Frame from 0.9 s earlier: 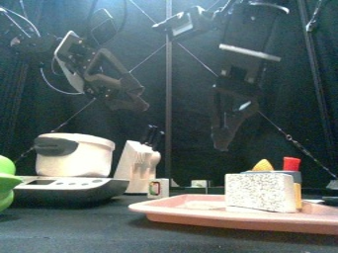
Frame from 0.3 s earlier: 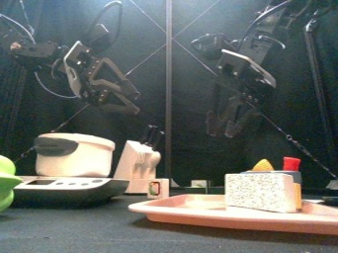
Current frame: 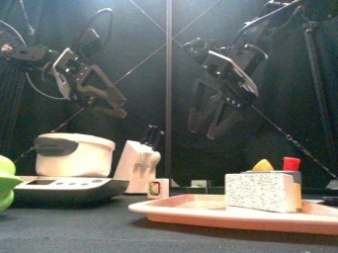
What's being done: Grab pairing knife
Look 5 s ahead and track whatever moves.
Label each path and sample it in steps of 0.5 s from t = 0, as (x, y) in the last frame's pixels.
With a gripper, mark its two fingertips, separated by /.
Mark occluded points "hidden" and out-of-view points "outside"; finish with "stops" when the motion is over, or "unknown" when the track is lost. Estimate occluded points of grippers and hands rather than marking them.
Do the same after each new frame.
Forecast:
robot's left gripper: (124, 107)/(122, 96) (105, 117)/(105, 109) (109, 118)/(113, 110) (125, 118)/(128, 114) (134, 129)/(135, 128) (135, 135)/(137, 134) stops
robot's right gripper: (192, 123)/(209, 131) (174, 110)/(193, 119) (184, 126)/(203, 125) (168, 124)/(186, 129) (160, 105)/(176, 114) (157, 106)/(174, 114) (157, 115)/(175, 124) (154, 127)/(173, 134) (149, 132)/(167, 138) (155, 135)/(167, 138) (154, 134)/(166, 136)

